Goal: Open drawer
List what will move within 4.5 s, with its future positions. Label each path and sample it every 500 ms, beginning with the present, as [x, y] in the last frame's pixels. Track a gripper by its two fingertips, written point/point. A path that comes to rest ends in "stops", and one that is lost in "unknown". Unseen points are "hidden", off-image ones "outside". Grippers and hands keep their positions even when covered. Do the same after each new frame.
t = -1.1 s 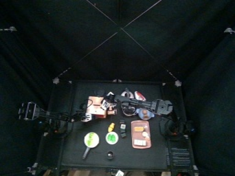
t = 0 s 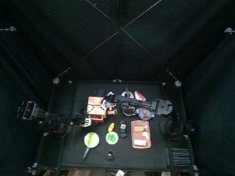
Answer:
wooden drawer with red front: [96, 116] [96, 118] [96, 118] [96, 118] [96, 118] [96, 118] [96, 118] [96, 118] [96, 119] [96, 121]
robot's left gripper: [95, 124]/[98, 124] [94, 128]/[97, 128] [94, 130]/[96, 130] [93, 127]/[97, 128] [94, 125]/[98, 126] [94, 125]/[98, 125] [94, 124]/[99, 124] [95, 124]/[98, 124] [95, 125]/[98, 125] [94, 129]/[98, 129]

